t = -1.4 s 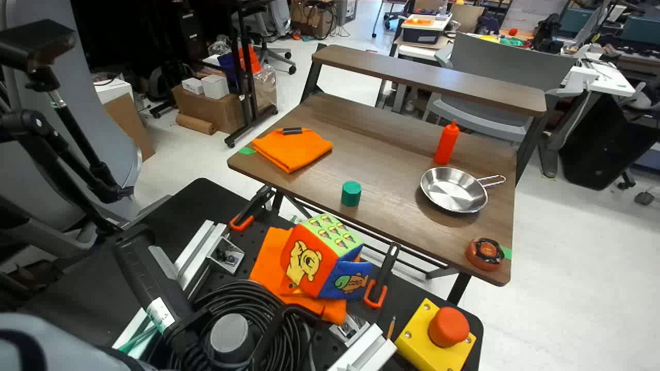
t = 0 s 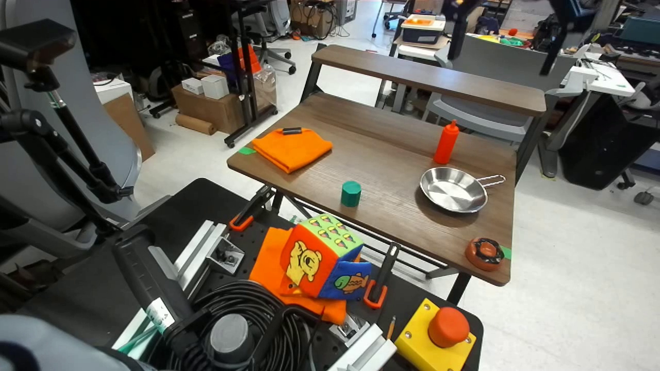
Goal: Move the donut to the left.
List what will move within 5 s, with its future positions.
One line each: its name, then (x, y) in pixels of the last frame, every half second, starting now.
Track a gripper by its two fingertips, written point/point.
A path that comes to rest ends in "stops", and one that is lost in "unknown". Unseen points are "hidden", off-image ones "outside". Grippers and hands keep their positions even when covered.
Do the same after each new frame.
brown toy donut: (485, 254) (485, 254) (485, 254) (485, 254) (487, 254) (497, 243) (490, 203) (449, 143) (419, 124) (398, 141) (377, 158)
black two-finger gripper: (452, 59)/(543, 74) (454, 150)/(526, 181) (457, 214)/(514, 254) (459, 234)/(512, 270) (467, 242)/(511, 271) (480, 233)/(516, 256) (473, 194)/(509, 214) (433, 138)/(466, 152) (404, 120)/(435, 131) (383, 136)/(415, 147) (363, 151)/(395, 163)

